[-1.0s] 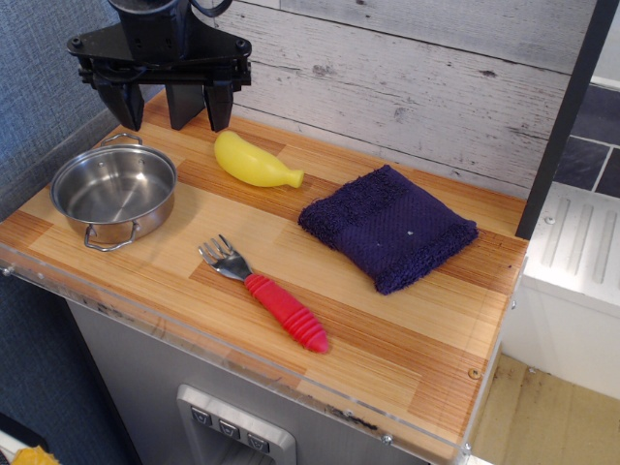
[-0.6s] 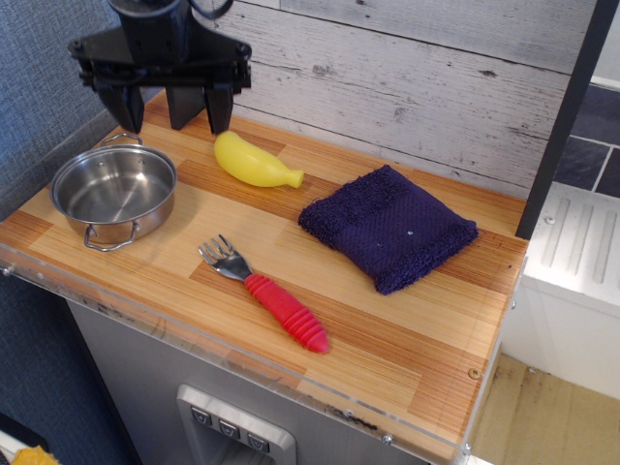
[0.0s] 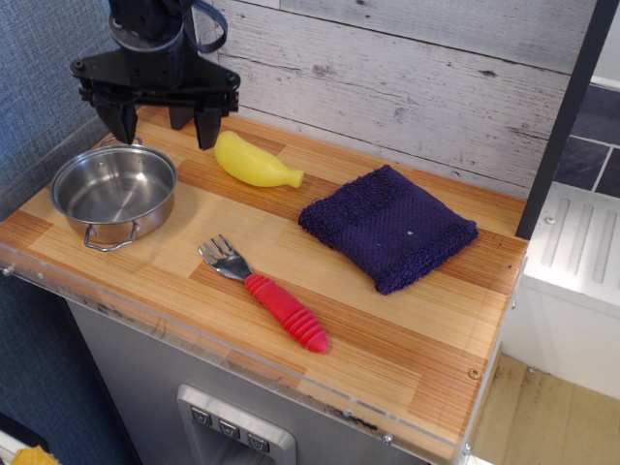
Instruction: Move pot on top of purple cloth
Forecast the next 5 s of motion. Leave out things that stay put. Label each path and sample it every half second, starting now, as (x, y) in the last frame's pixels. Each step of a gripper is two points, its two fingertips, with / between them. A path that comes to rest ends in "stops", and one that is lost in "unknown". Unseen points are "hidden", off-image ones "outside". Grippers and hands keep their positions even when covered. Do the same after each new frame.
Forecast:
silver metal pot: (114, 194) (114, 194) (114, 194) (109, 196) (83, 208) (96, 205) (135, 169) (242, 143) (323, 154) (362, 178) (376, 186)
black robot gripper: (127, 143)/(206, 148) (127, 175)/(202, 180) (128, 206)/(198, 211) (134, 215)/(182, 222) (134, 213)/(151, 218) (143, 199)/(160, 205) (182, 161)/(200, 166) (289, 138)/(307, 144) (369, 152)/(387, 159) (405, 181)/(423, 189) (418, 193)/(435, 201)

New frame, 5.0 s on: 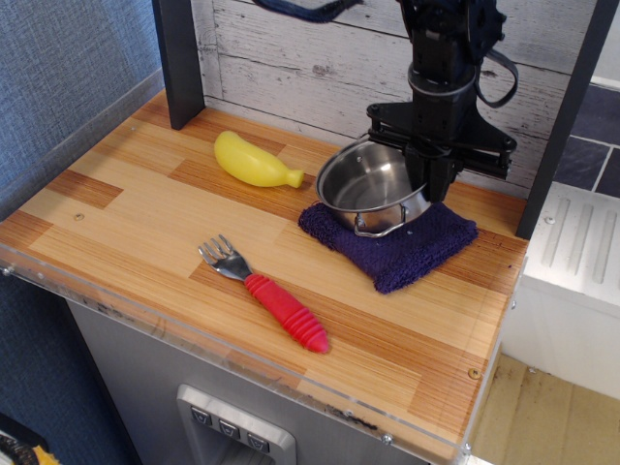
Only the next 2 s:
black robot gripper: (418, 193)/(435, 201) (406, 199)/(445, 213) (387, 202)/(459, 223) (382, 168)/(457, 186) (372, 110)/(453, 126)

